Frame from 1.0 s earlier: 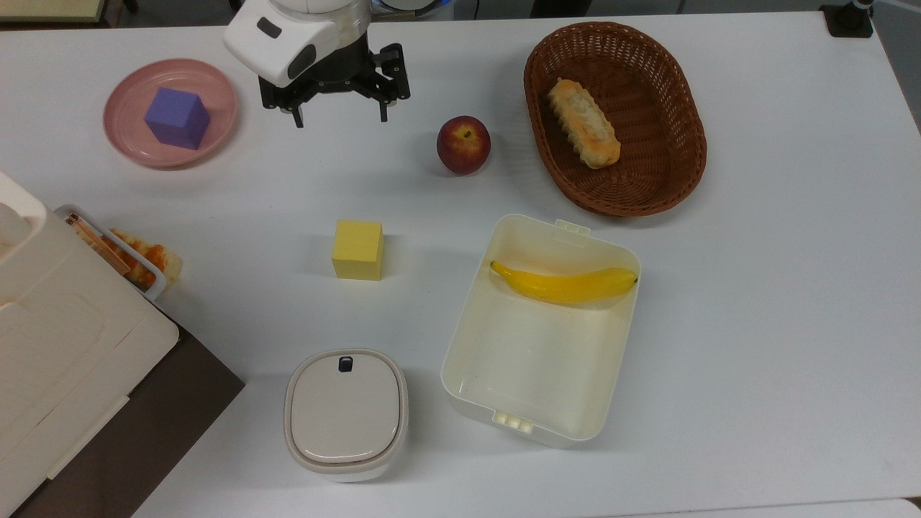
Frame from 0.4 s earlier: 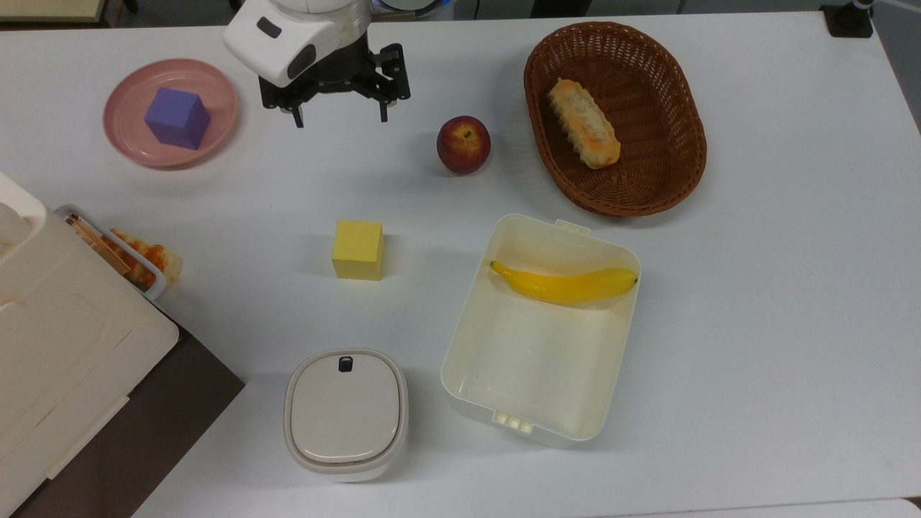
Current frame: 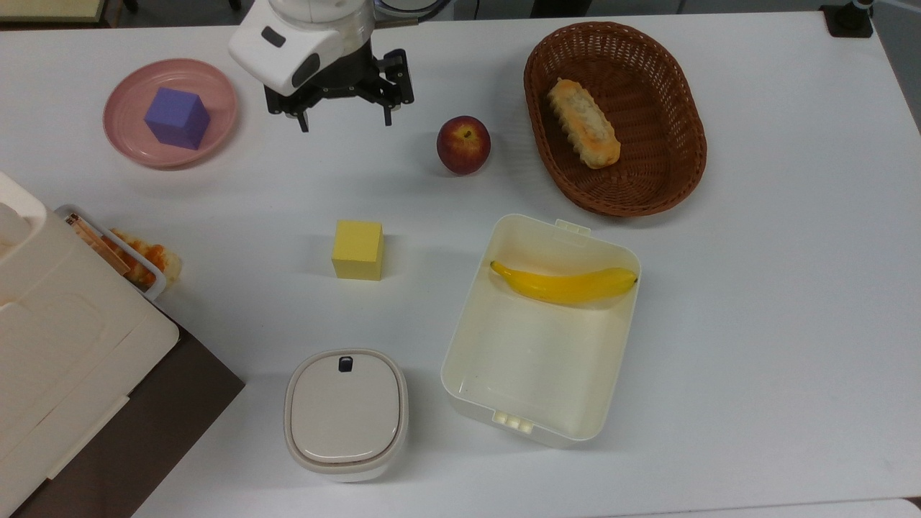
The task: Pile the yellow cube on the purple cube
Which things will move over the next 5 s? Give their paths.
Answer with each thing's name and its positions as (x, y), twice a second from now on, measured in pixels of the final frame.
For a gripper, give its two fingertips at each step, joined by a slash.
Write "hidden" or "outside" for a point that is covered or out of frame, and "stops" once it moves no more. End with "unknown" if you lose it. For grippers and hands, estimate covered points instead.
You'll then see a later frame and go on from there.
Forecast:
yellow cube: (358, 249) (358, 249) (358, 249) (354, 237) (287, 164) (198, 89) (161, 62) (156, 82) (154, 90) stops
gripper: (308, 125)/(383, 119) (316, 190)/(387, 191) (331, 243)/(395, 244) (343, 248)/(383, 249) (263, 160)/(308, 165) (167, 70)/(209, 71) (141, 64)/(179, 63) (139, 90)/(179, 89) (101, 68)/(169, 67) (169, 78)/(246, 71) (297, 108)/(370, 90)

